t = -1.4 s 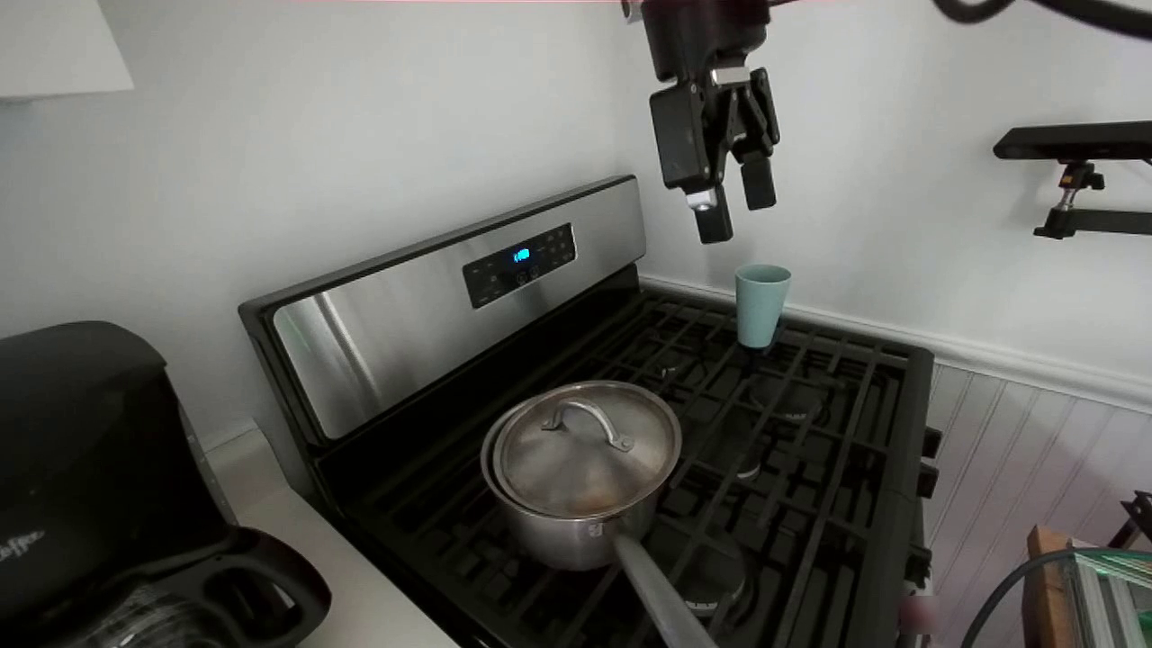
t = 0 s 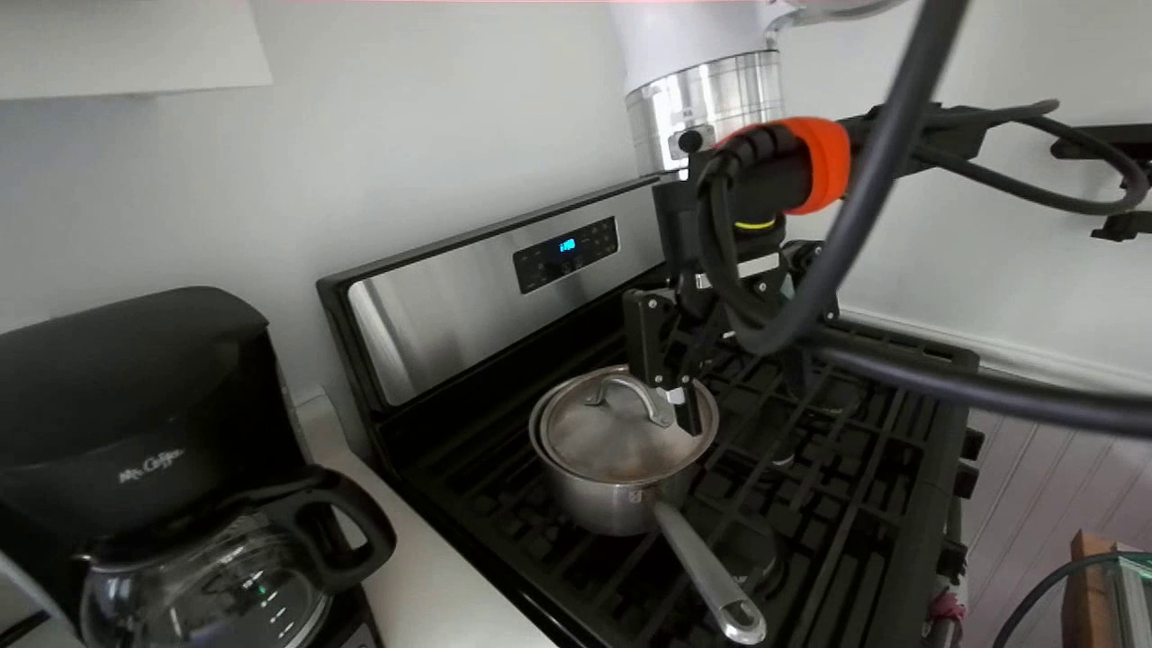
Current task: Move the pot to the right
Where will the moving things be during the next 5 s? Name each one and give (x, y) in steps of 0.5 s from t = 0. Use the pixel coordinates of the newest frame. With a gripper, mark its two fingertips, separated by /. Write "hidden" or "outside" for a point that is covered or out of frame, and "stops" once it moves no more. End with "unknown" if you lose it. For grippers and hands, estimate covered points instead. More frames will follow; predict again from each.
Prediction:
gripper: (795, 381)/(696, 421) (800, 376)/(699, 414) (805, 338)/(690, 354) (794, 353)/(674, 362) (704, 425)/(602, 437) (700, 453)/(601, 468) (704, 517)/(605, 541) (703, 550)/(614, 573) (710, 580)/(637, 602) (694, 587)/(674, 594) (675, 544)/(669, 547)

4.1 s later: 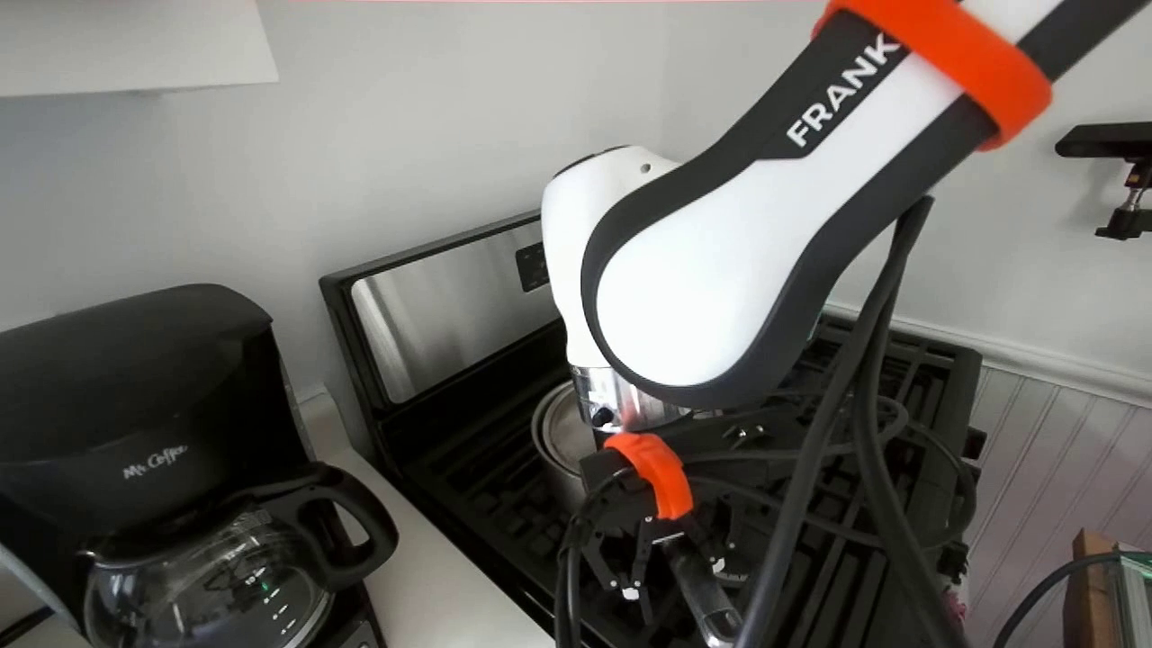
steel saucepan: (632, 464) (627, 464) hidden hidden hidden hidden hidden (705, 427) (698, 398) (674, 383) (659, 359)
steel pot lid: (630, 421) (630, 421) hidden hidden hidden hidden hidden (794, 427) (798, 424) (791, 432) (781, 443)
gripper: (706, 590)/(647, 610) (688, 576)/(680, 579) (669, 536)/(662, 539) (666, 507)/(660, 509) (689, 502)/(682, 503) (688, 489)/(681, 490) (680, 473)/(674, 475) (688, 444)/(682, 446) (678, 423)/(673, 424) (646, 417)/(641, 418) (635, 401)/(629, 402)

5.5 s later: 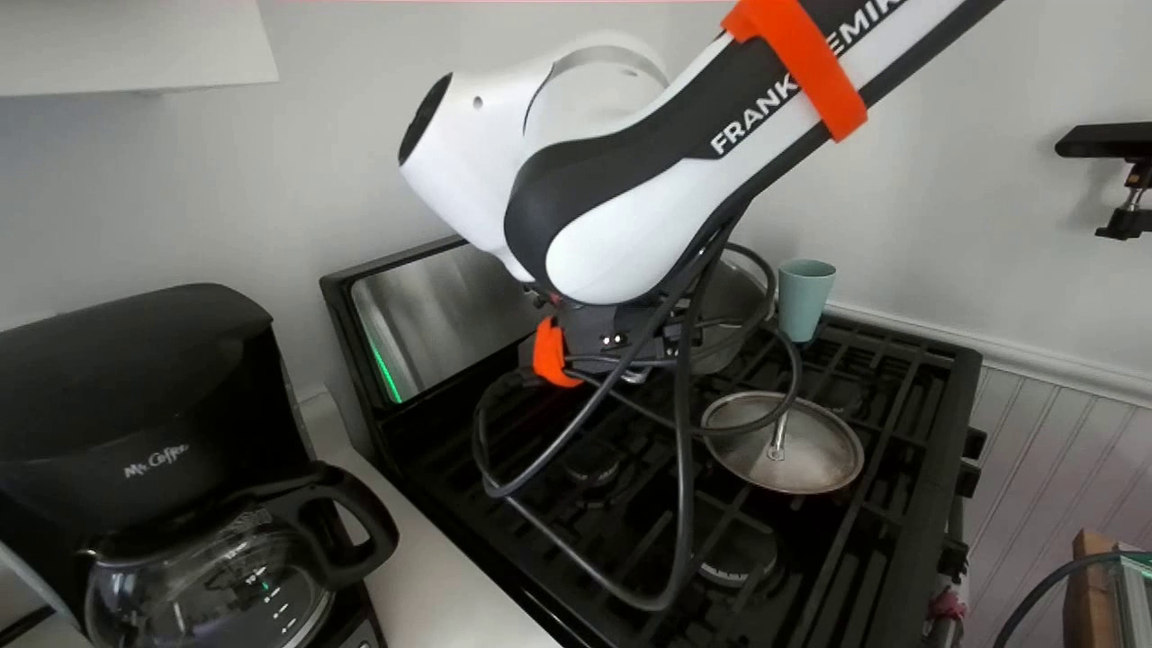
steel saucepan: (684, 317) (714, 314) (738, 315) (732, 288) (718, 281) (700, 285) (696, 290) (712, 296) (724, 301) (725, 306) (727, 313)
gripper: (682, 357)/(677, 358) (724, 332)/(719, 333) (732, 340)/(727, 342) (729, 301)/(725, 303) (721, 292)/(718, 294) (708, 304)/(705, 306) (729, 301)/(725, 303) (740, 313)/(736, 315) (738, 318)/(735, 319) (740, 321)/(735, 323) (752, 320)/(721, 330)

